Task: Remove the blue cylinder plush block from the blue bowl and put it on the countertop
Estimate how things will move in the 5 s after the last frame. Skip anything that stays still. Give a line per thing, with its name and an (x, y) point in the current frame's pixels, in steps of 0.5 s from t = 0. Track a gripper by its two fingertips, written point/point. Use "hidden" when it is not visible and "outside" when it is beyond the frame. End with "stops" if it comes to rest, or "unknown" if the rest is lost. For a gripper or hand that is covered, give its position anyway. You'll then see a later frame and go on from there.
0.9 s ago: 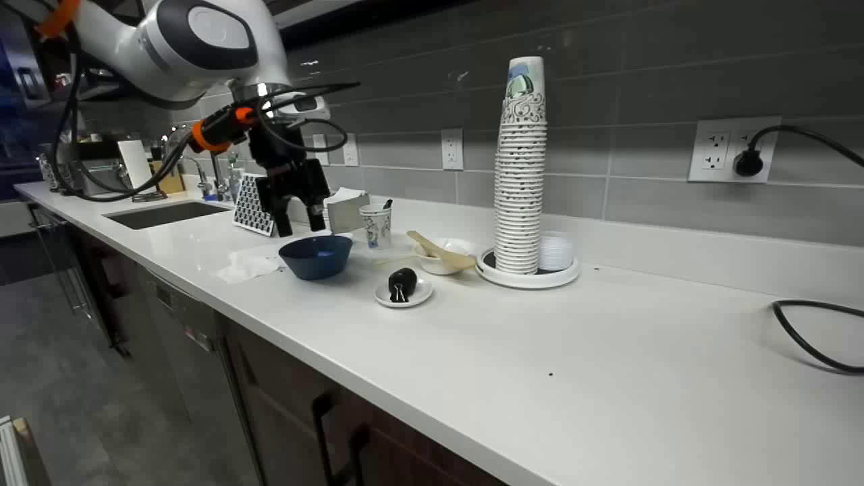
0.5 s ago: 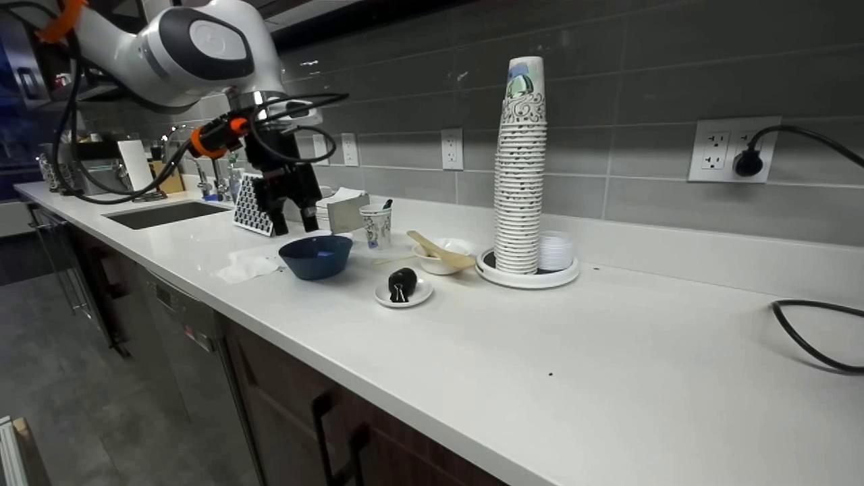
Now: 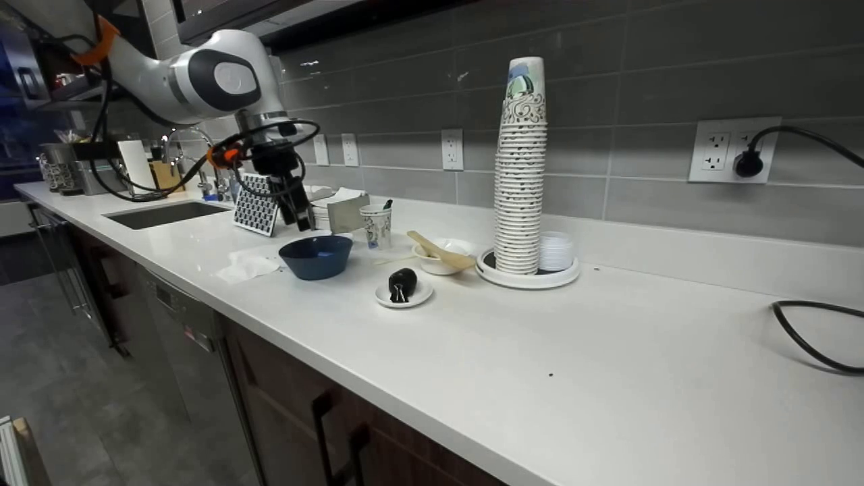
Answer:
blue cylinder plush block: (323, 257) (323, 257) (323, 257) (323, 257) (323, 257) (323, 257) (323, 257) hidden (336, 231) (355, 206) (379, 209)
gripper: (305, 229)/(292, 224) (307, 232)/(297, 224) (288, 230)/(294, 218) (293, 234)/(306, 221) (312, 249)/(326, 231) (320, 256)/(335, 240) (321, 264)/(332, 253) (331, 269)/(339, 260) (334, 249)/(340, 242) (348, 211)/(354, 203) (377, 221)/(385, 214)

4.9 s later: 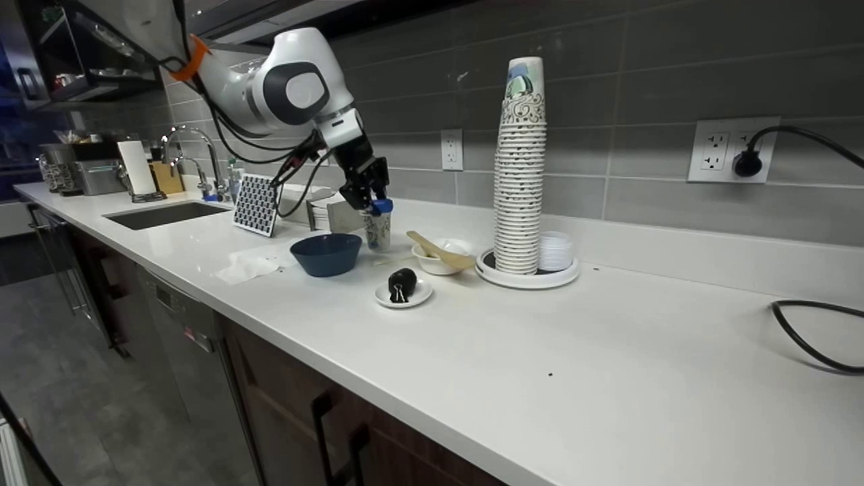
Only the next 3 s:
blue cylinder plush block: (381, 207) (365, 229) (350, 254) (361, 256) (370, 270) stops
gripper: (378, 216)/(386, 208) (360, 237)/(366, 230) (344, 265)/(349, 258) (357, 265)/(363, 258) (367, 270)/(375, 261) (364, 264)/(384, 247) (339, 270)/(364, 261)

